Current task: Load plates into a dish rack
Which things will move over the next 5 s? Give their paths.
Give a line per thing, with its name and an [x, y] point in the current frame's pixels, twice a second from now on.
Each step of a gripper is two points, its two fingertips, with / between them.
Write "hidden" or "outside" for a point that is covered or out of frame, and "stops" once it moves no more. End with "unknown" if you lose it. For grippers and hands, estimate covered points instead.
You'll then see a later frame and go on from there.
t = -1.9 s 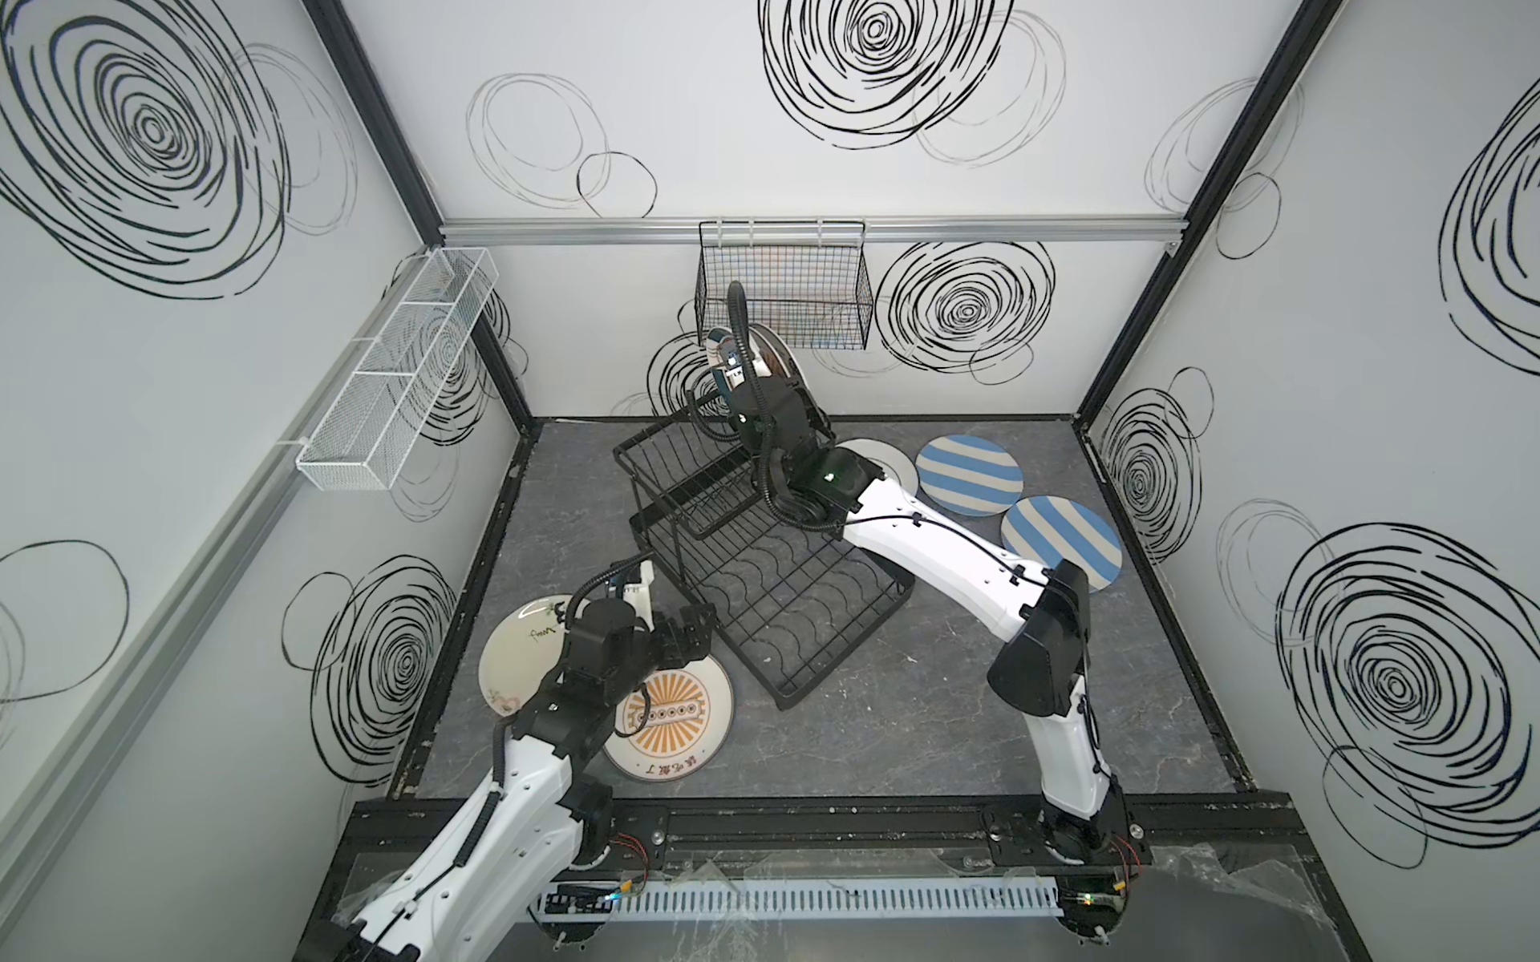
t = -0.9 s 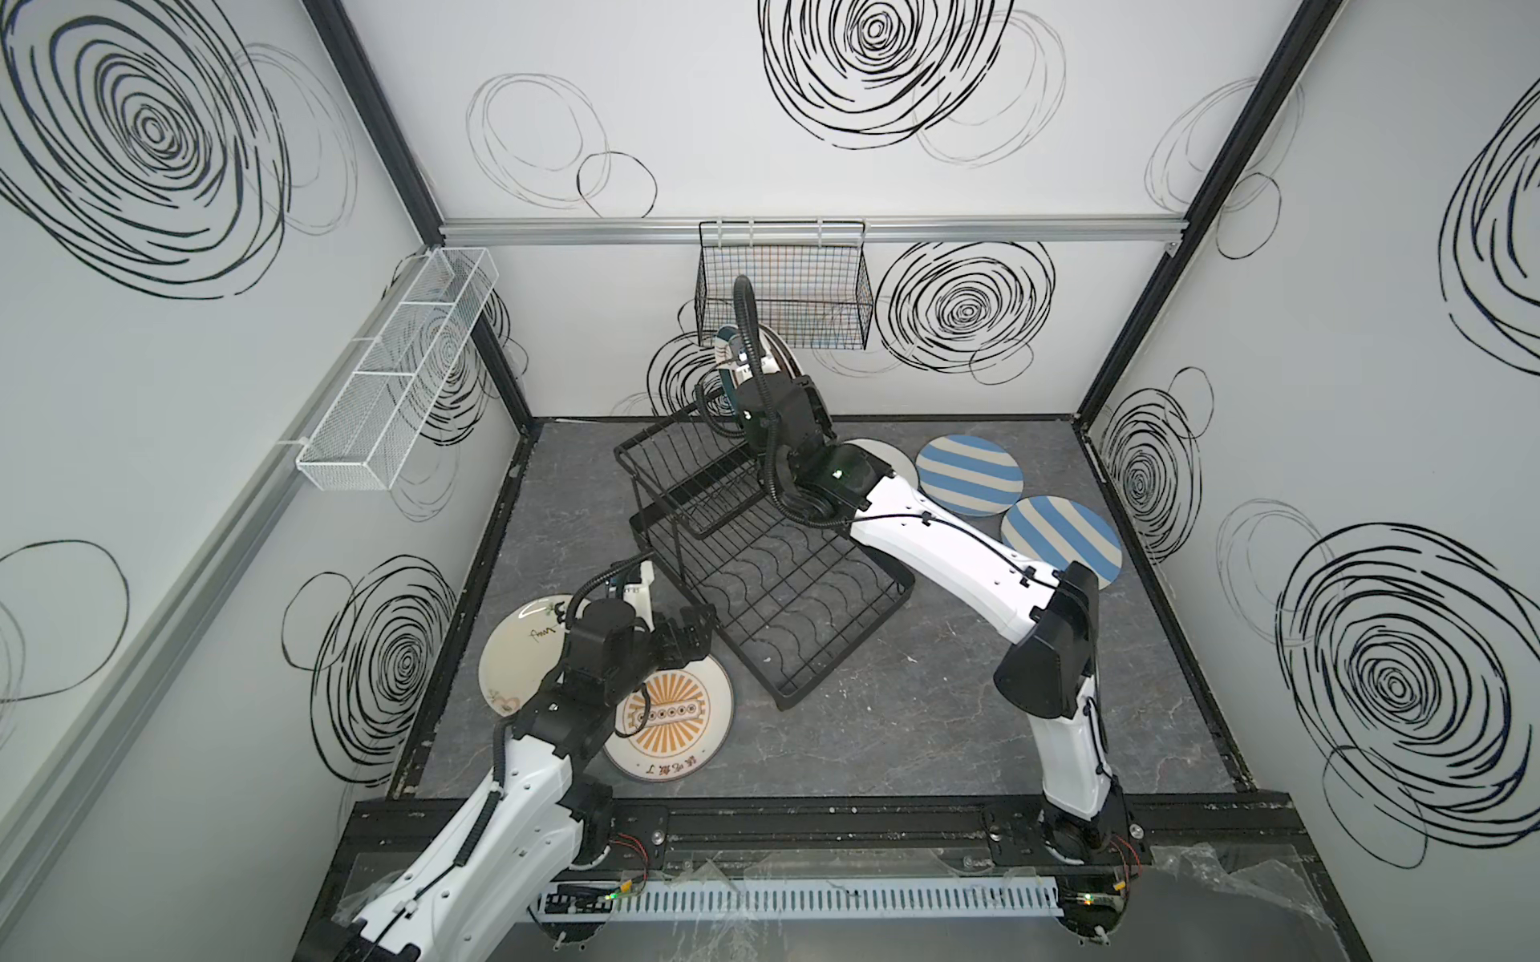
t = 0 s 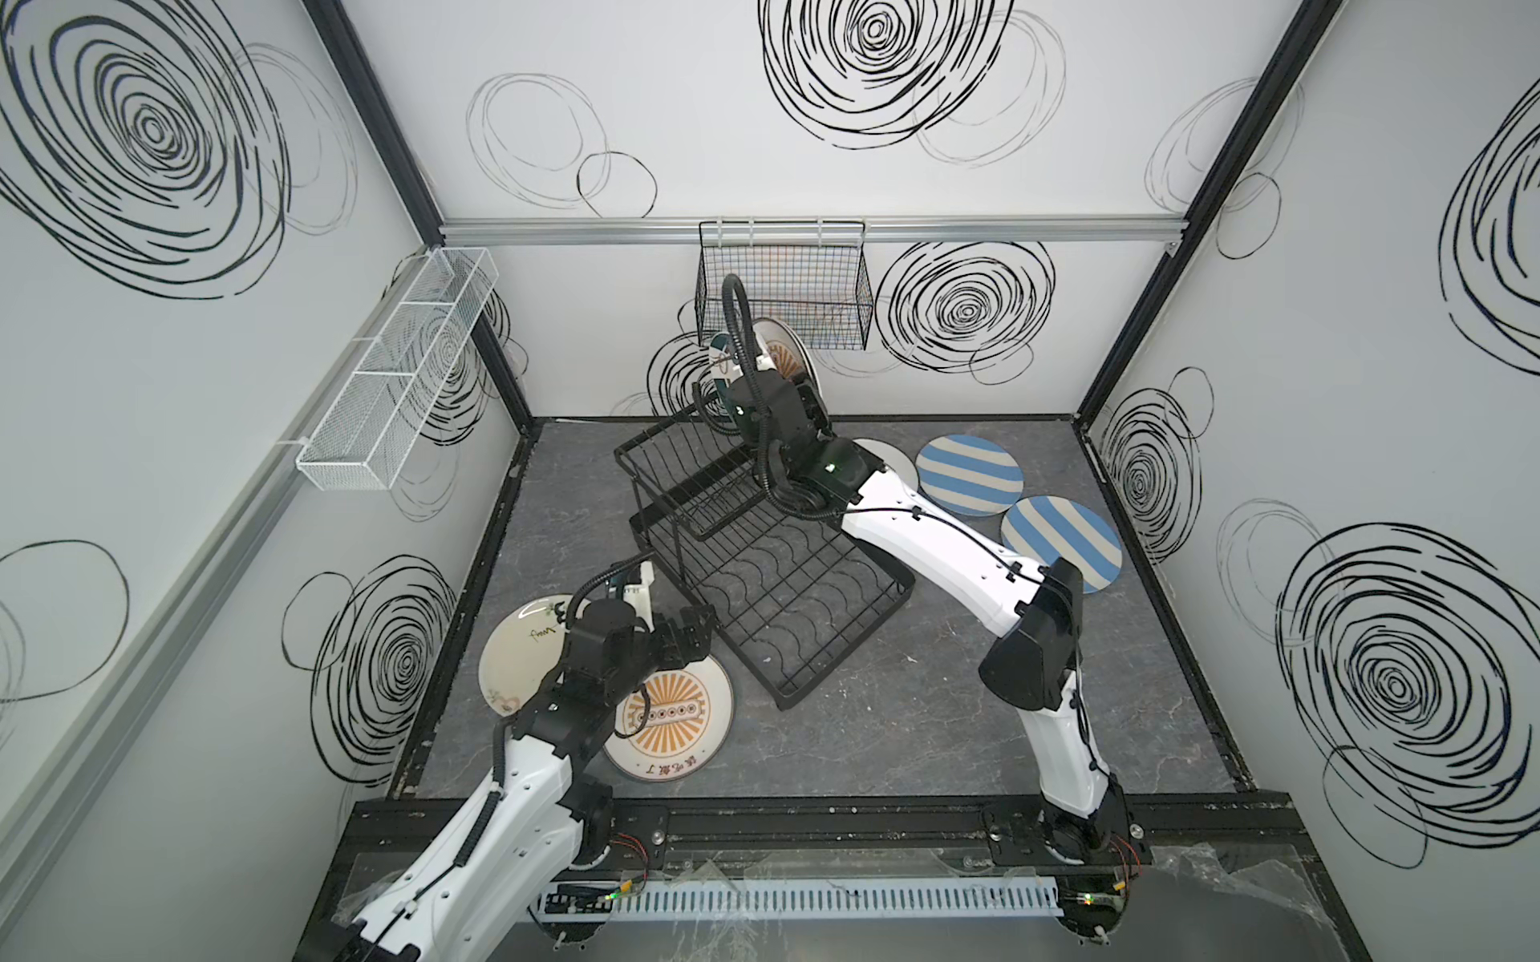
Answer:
blue striped plate: [1061, 544] [1061, 544] [1061, 544] [1061, 544] [1061, 544] [1061, 542] [1054, 548] [1023, 568] [1010, 575] stops
robot's right gripper: [768, 383]/[805, 369] [814, 368]/[883, 352] [1009, 497]/[1059, 512] [1074, 584]/[1093, 616] [1078, 576]/[1091, 606] [1087, 572]/[1093, 590] [1090, 586]/[1091, 588] [1074, 611]/[1075, 612] [1047, 613]/[1050, 621] [1049, 602]/[1056, 621] [1054, 589]/[1062, 606]

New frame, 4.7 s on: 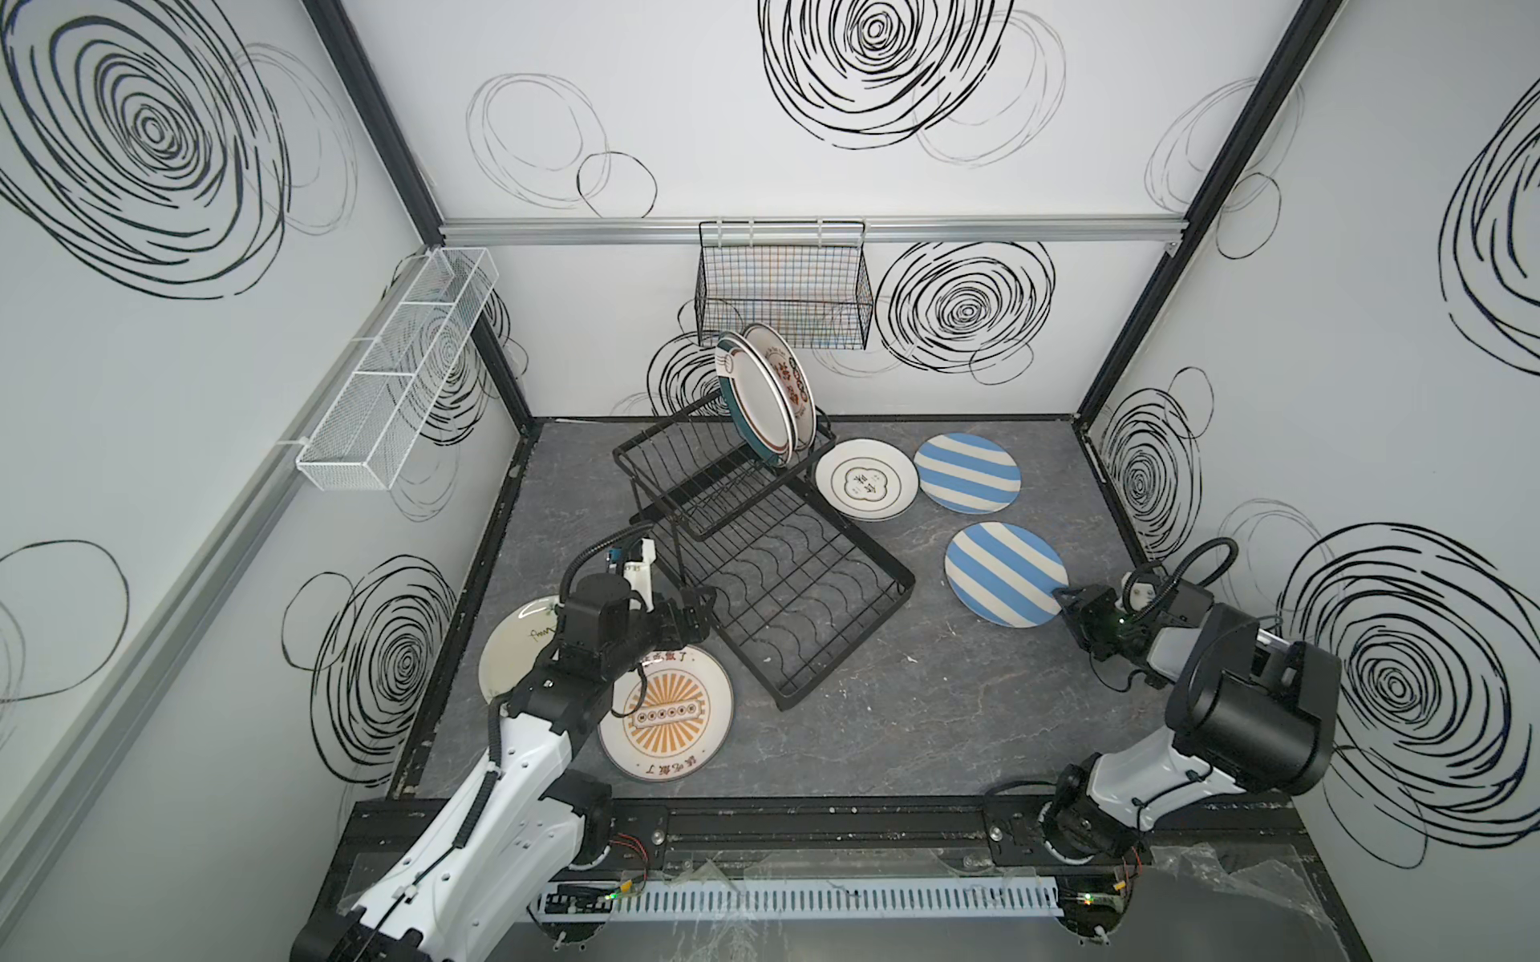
blue striped plate: [1006, 575] [1006, 575] [997, 570] [1006, 568] [1023, 563] [1011, 510] [929, 536] [909, 586] [902, 596] stops
robot's left gripper: [664, 597]/[715, 592] [663, 597]/[715, 592] [662, 598]/[714, 593] [661, 598]/[713, 593] [663, 598]/[715, 594] [672, 601]/[724, 600] [690, 607]/[742, 611] [752, 598]/[804, 612] [802, 583]/[853, 599] [827, 587]/[874, 608] [839, 595]/[885, 618]
robot's right gripper: [1053, 596]/[1060, 614] [1051, 581]/[1061, 600] [1049, 582]/[1052, 586] [1060, 593]/[1061, 594] [1078, 567]/[1079, 568] [1066, 506]/[1068, 507] [991, 523]/[992, 524] [967, 578]/[967, 579] [962, 595]/[963, 595] [958, 598]/[959, 599] [949, 599]/[955, 604]

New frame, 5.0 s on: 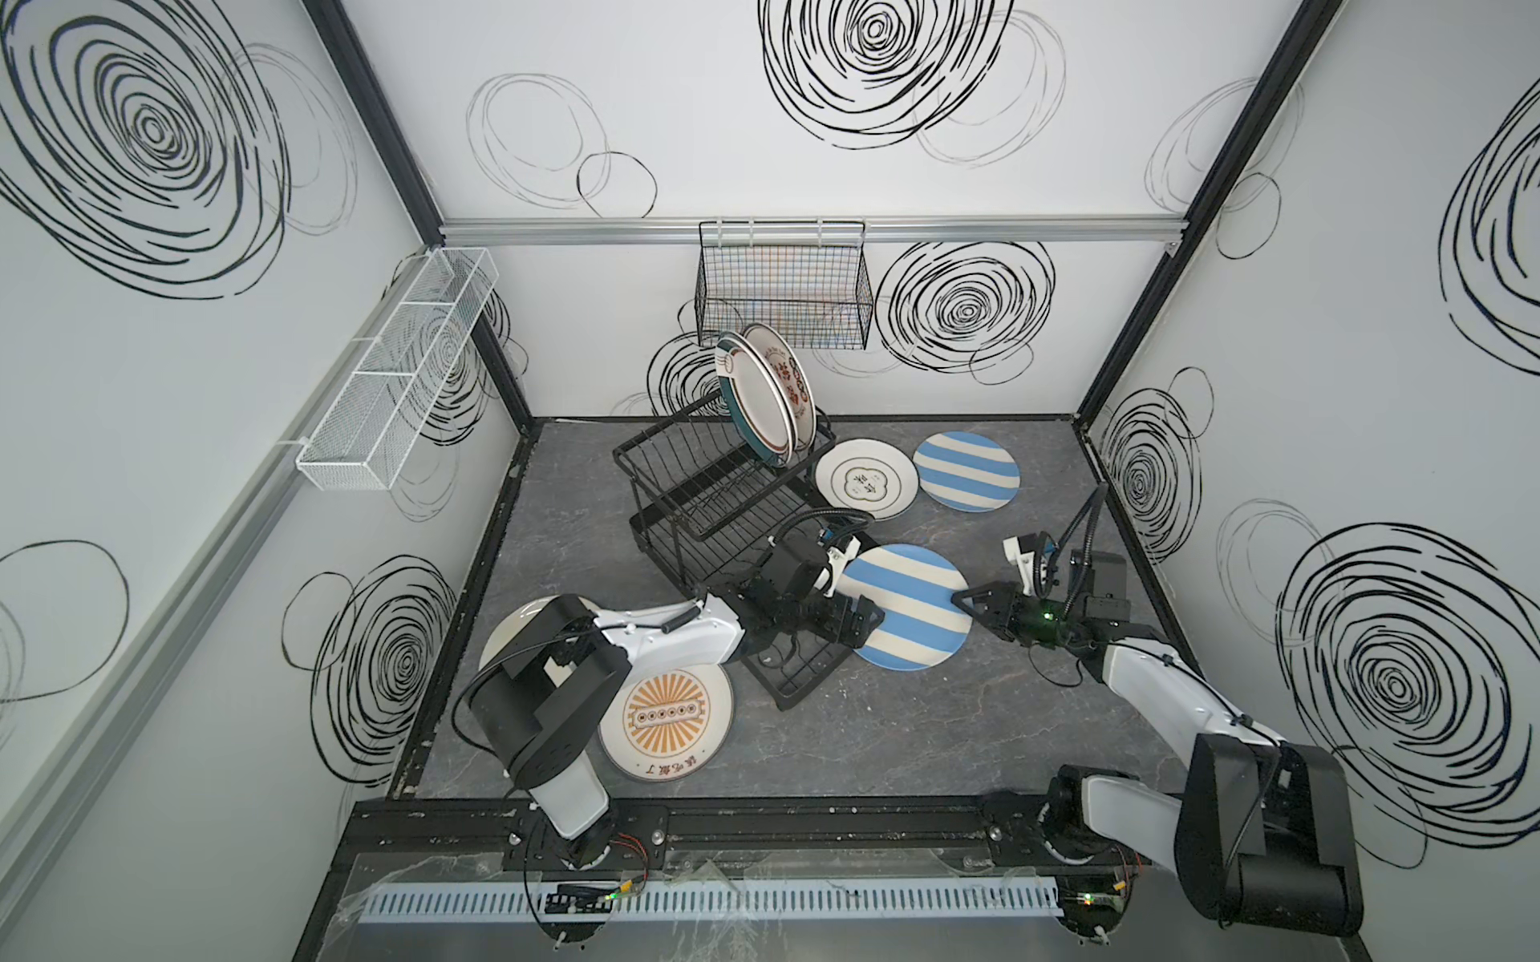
blue striped plate: [905, 606] [905, 601] [879, 524] [799, 442] [766, 406] [764, 400] [758, 397] stops
robot's left gripper: [839, 595]/[885, 618] [839, 591]/[886, 615] [760, 583]/[810, 599] [701, 618]/[751, 620] [685, 608]/[735, 606] stops
robot's right gripper: [949, 599]/[955, 604] [954, 595]/[955, 596] [972, 457]/[974, 457] [849, 415]/[852, 414] [804, 408]/[808, 407] [801, 398]/[804, 397] [791, 399]/[794, 398] [776, 402]/[779, 401] [765, 394]/[780, 389] [763, 390]/[810, 375] [986, 423]/[1031, 436]

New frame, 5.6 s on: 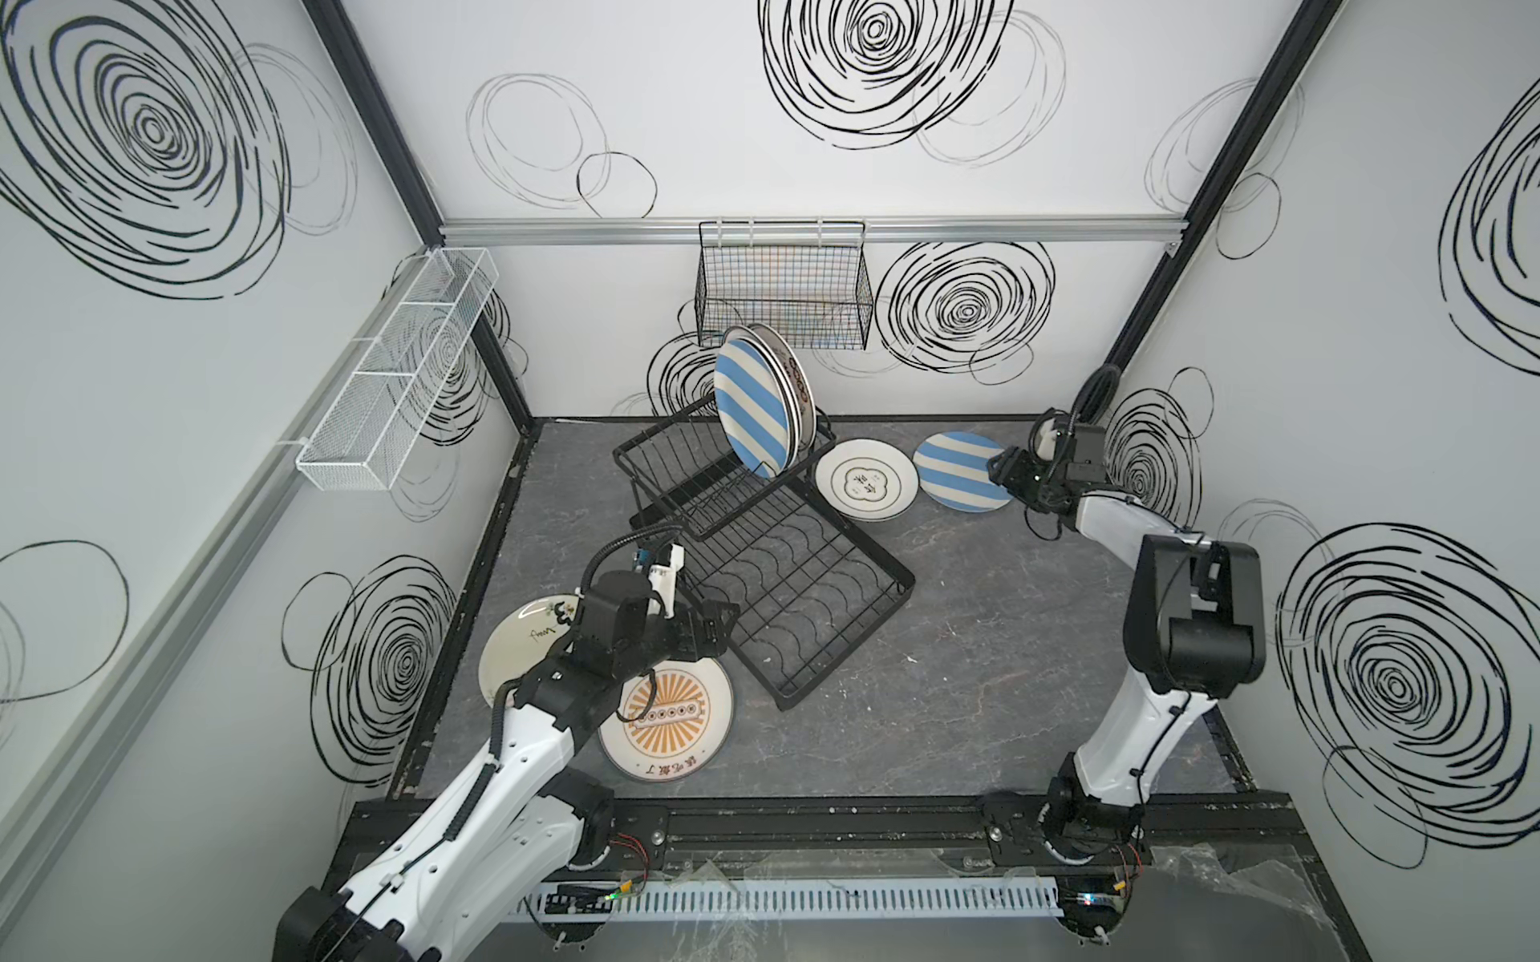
blue striped plate: [967, 471] [967, 471] [967, 471] [985, 509] [1000, 540] [1001, 541] [1001, 541] [999, 543] [998, 544] [1008, 532] [979, 523]
robot's right gripper: [989, 464]/[1014, 481] [958, 452]/[981, 465] [952, 472]/[979, 484] [966, 518]/[997, 533] [1008, 552]/[1042, 573] [1044, 590]/[1068, 619] [1034, 570]/[1053, 596] [1037, 567]/[1045, 580] [1044, 578]/[1045, 579] [1060, 555]/[1060, 557] [1028, 534]/[1028, 535]

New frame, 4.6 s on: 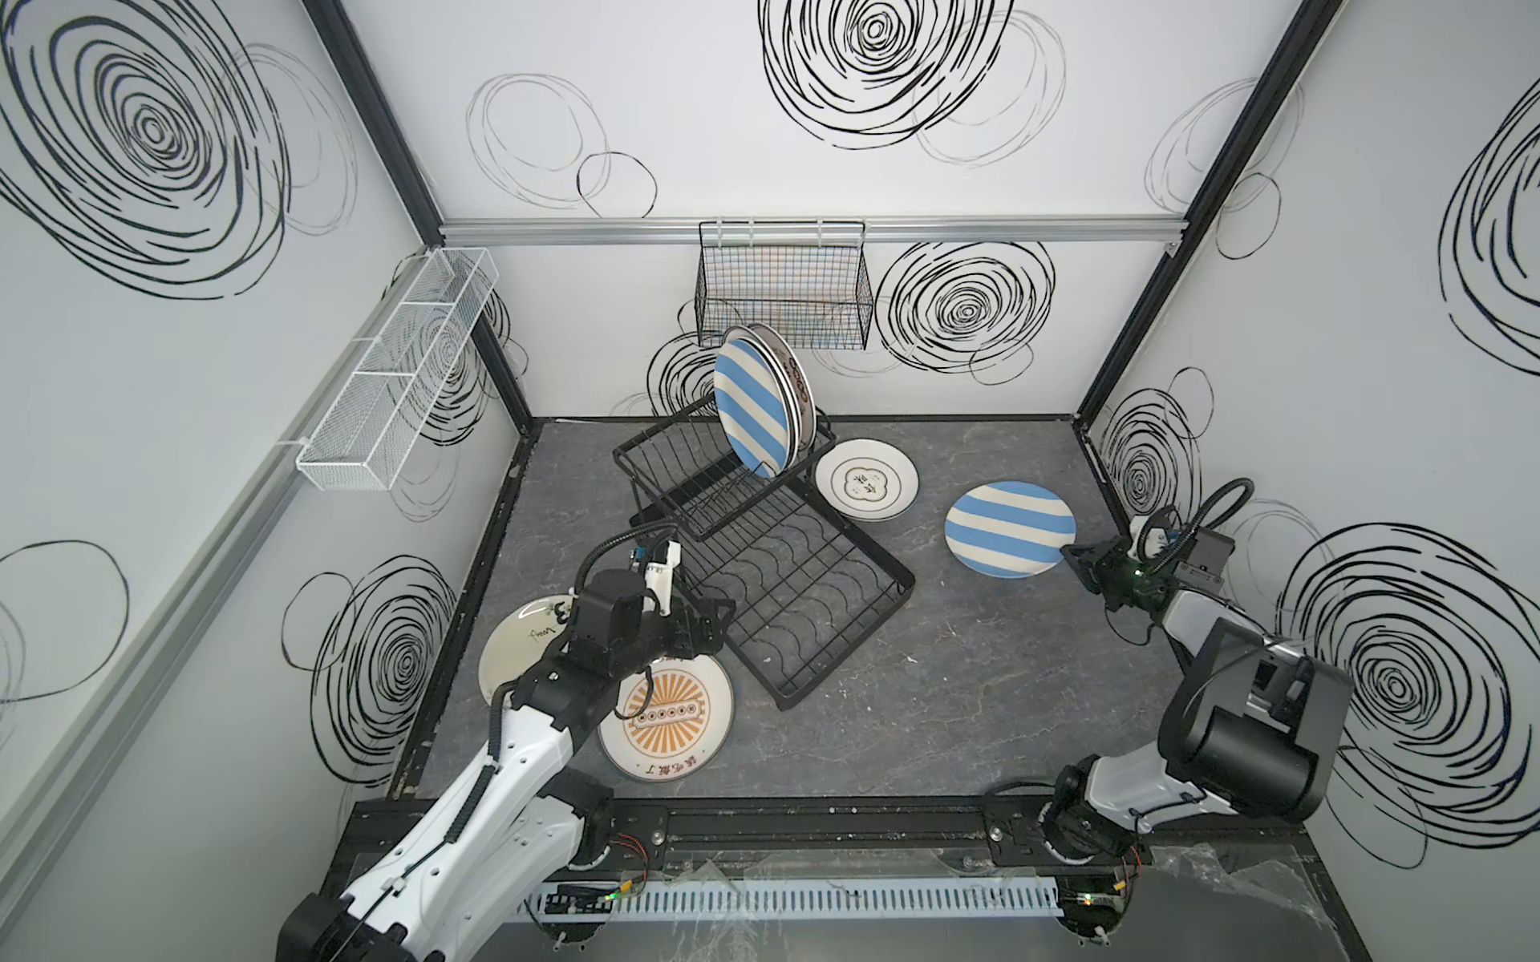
blue striped plate: [1011, 529] [964, 529] [919, 505] [885, 445] [816, 402] [747, 385] [748, 387] [740, 395] [736, 402] stops
robot's right gripper: [1062, 549]/[1063, 550] [1007, 537]/[1007, 539] [986, 524]/[987, 525] [981, 437]/[982, 437] [878, 400]/[879, 400] [794, 391]/[797, 390] [790, 392]/[792, 392] [782, 399]/[784, 398] [782, 405]/[784, 404] [774, 416]/[776, 416] [763, 416]/[773, 413]

